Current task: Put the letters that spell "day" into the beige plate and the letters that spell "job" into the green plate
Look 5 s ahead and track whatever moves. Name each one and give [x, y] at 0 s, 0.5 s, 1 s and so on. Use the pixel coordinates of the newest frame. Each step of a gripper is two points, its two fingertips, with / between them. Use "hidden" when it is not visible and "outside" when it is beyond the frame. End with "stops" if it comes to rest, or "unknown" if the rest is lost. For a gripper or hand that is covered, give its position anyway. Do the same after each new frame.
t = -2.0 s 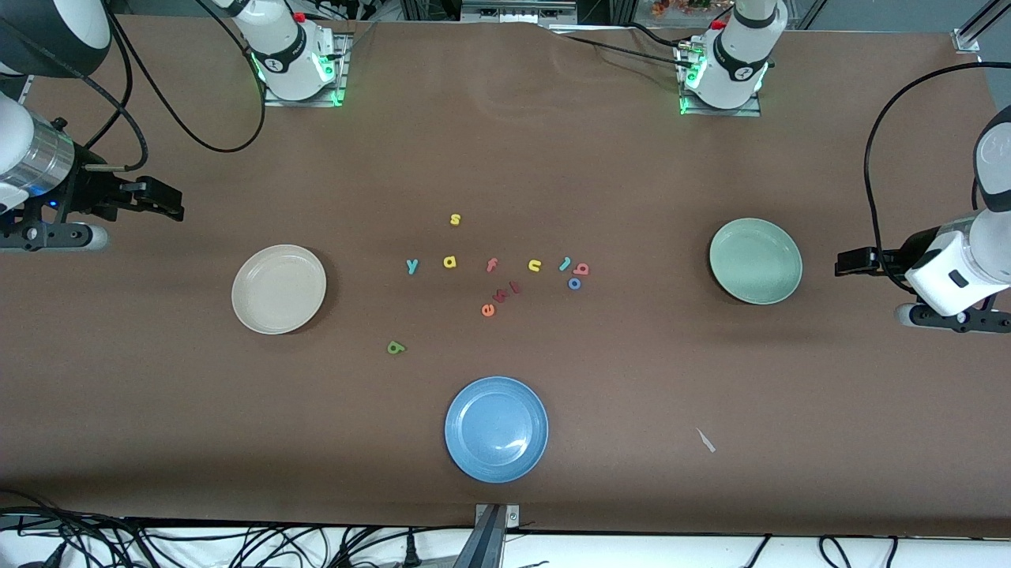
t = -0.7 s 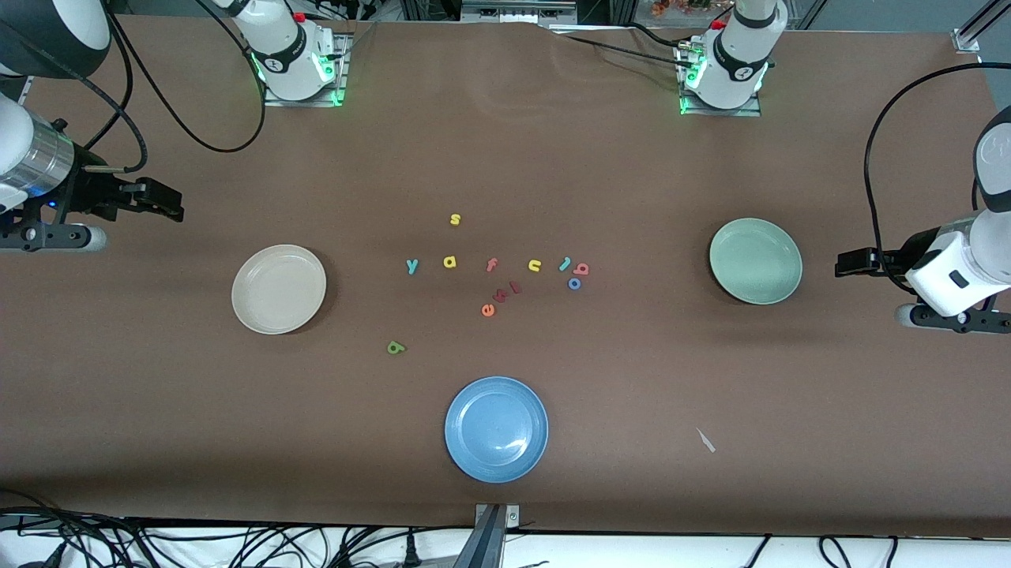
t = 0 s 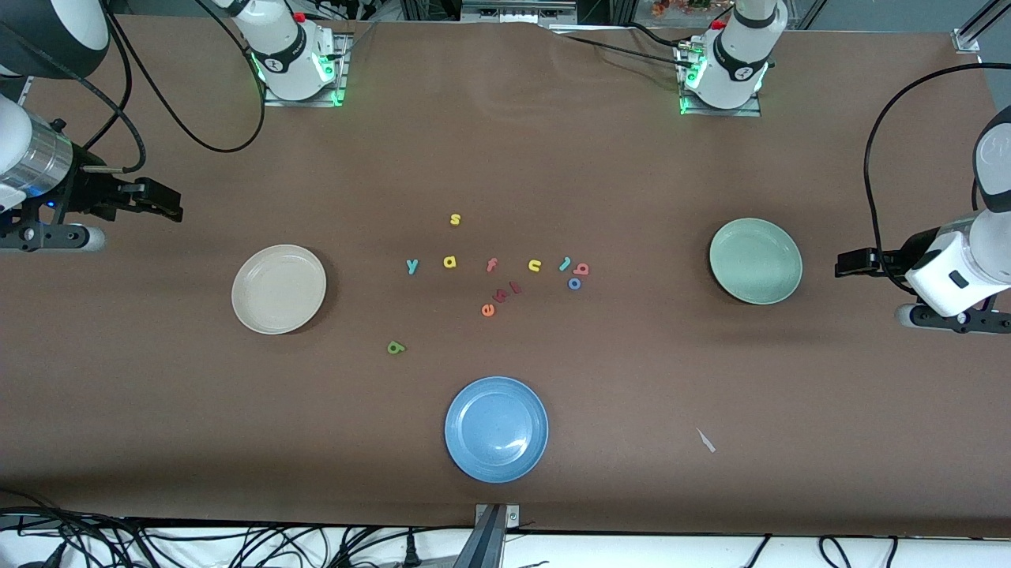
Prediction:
robot's left gripper: [838, 270]/[894, 275] [838, 270]/[894, 275] [838, 270]/[894, 275] [838, 270]/[894, 275] [838, 270]/[894, 275] [838, 270]/[894, 275] [838, 270]/[894, 275] [837, 270]/[893, 275] [778, 272]/[831, 267] [675, 287]/[721, 270] [605, 286]/[642, 265]

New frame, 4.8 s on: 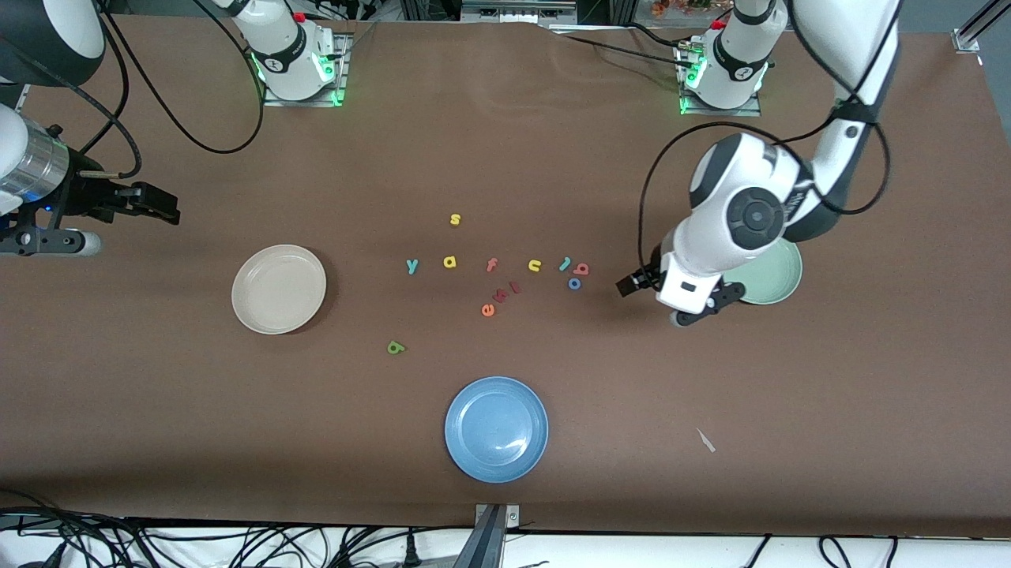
robot's left gripper: [625, 287]/[665, 268] [578, 288]/[611, 266] [570, 284]/[598, 265] [565, 277]/[592, 260] [565, 276]/[591, 259] [569, 274]/[587, 262] [573, 272]/[585, 264] [600, 271]/[614, 263] [708, 259]/[725, 254] [768, 268]/[785, 265] [760, 270]/[786, 267]
robot's right gripper: [116, 217]/[175, 219] [113, 217]/[172, 219] [108, 217]/[167, 220] [107, 217]/[167, 220] [108, 217]/[167, 220] [113, 217]/[171, 219] [128, 221]/[184, 222] [149, 232]/[203, 231] [191, 251]/[244, 251] [247, 280]/[295, 280] [296, 284]/[343, 286]

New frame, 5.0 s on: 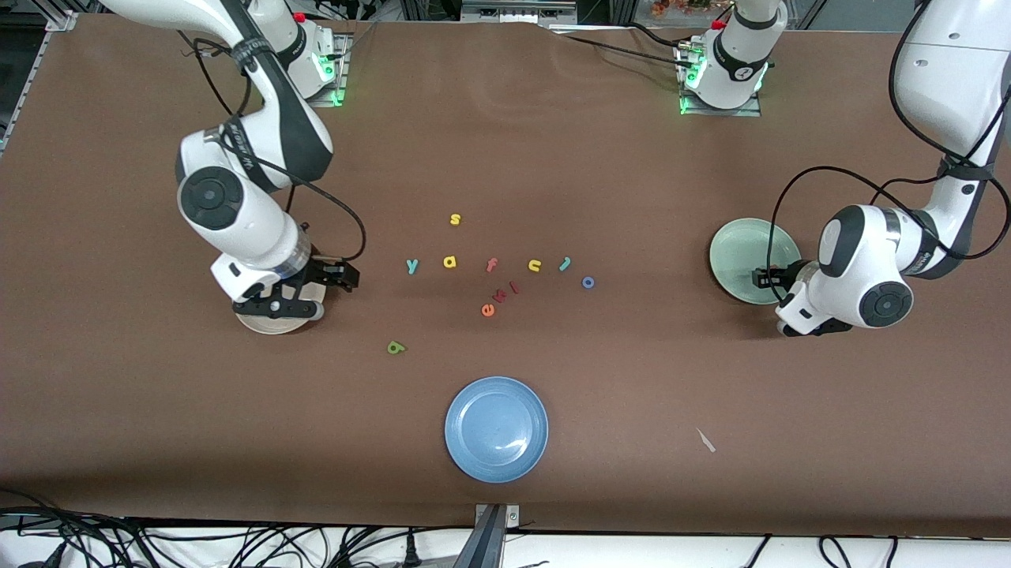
blue letter o: [588, 282] [588, 282] [588, 282] hidden hidden hidden hidden hidden hidden hidden [753, 263]
robot's left gripper: [760, 271]/[787, 267] [705, 279]/[750, 267] [599, 299]/[633, 280] [576, 303]/[603, 285] [576, 297]/[598, 283] [576, 289]/[592, 279] [596, 288]/[606, 282] [710, 255]/[723, 252] [756, 257]/[767, 256] [719, 257]/[757, 252] [601, 252]/[642, 237]
robot's right gripper: [299, 284]/[346, 287] [347, 290]/[389, 298] [372, 275]/[411, 283] [383, 263]/[420, 271] [384, 256]/[420, 263] [388, 255]/[424, 260] [385, 258]/[420, 262] [396, 261]/[426, 264] [401, 263]/[423, 266] [407, 265]/[418, 267] [368, 275]/[380, 276]

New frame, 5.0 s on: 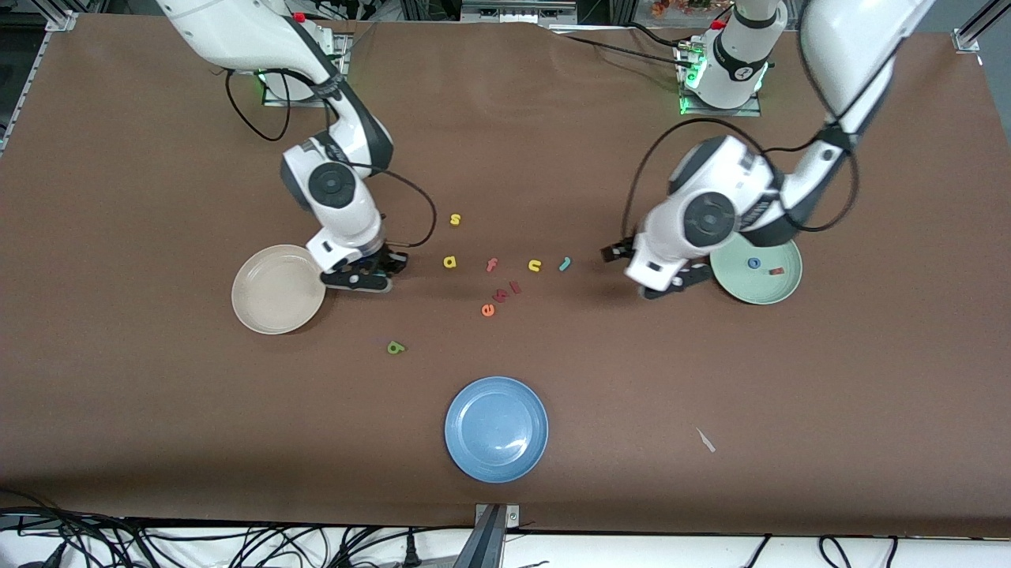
teal letter j: [564, 263] hidden hidden hidden hidden hidden hidden hidden [741, 260] stops
green letter d: [395, 347] [395, 347] [395, 347] [395, 347] [395, 347] [395, 347] [395, 347] [395, 347] [375, 345] [325, 306] [301, 278]
robot's left gripper: [613, 252]/[655, 237] [556, 258]/[595, 249] [553, 273]/[587, 267] [556, 270]/[581, 266] [558, 265]/[569, 264] [572, 267]/[577, 266] [681, 248]/[686, 247] [752, 248]/[757, 248] [746, 257]/[765, 257] [790, 257]/[843, 256] [824, 250]/[883, 246]
robot's right gripper: [377, 274]/[388, 275] [283, 276]/[296, 276] [260, 270]/[297, 269] [317, 298]/[355, 297] [355, 339]/[391, 341] [375, 348]/[409, 352] [383, 343]/[414, 349] [386, 346]/[404, 349] [374, 345]/[390, 348] [284, 302]/[302, 302] [277, 271]/[306, 270]

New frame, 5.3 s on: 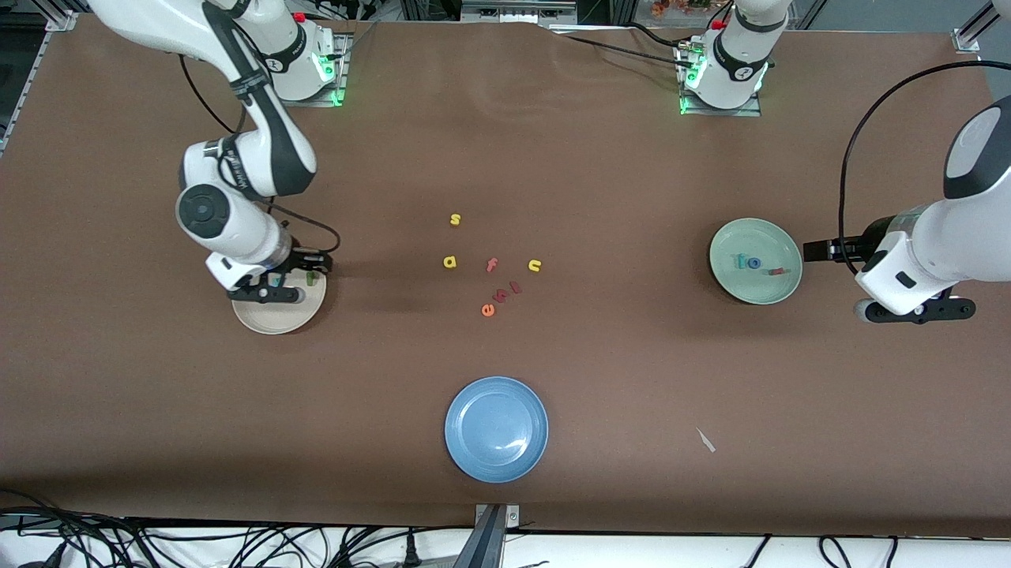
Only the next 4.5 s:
yellow letter a: [450, 262] [450, 262] hidden [450, 262] hidden hidden hidden hidden hidden [288, 275]
robot's left gripper: [810, 252]/[870, 249] [825, 272]/[887, 265] [845, 264]/[906, 256] [824, 273]/[882, 270] [820, 268]/[878, 269] [817, 267]/[874, 268] stops
robot's right gripper: [290, 269]/[323, 270] [370, 268]/[401, 275] [422, 262]/[451, 272] [435, 256]/[463, 266] [439, 262]/[456, 267] [429, 271]/[442, 275] [307, 279]/[322, 280] [250, 282]/[278, 281] [234, 280]/[282, 279] [176, 225]/[231, 226]

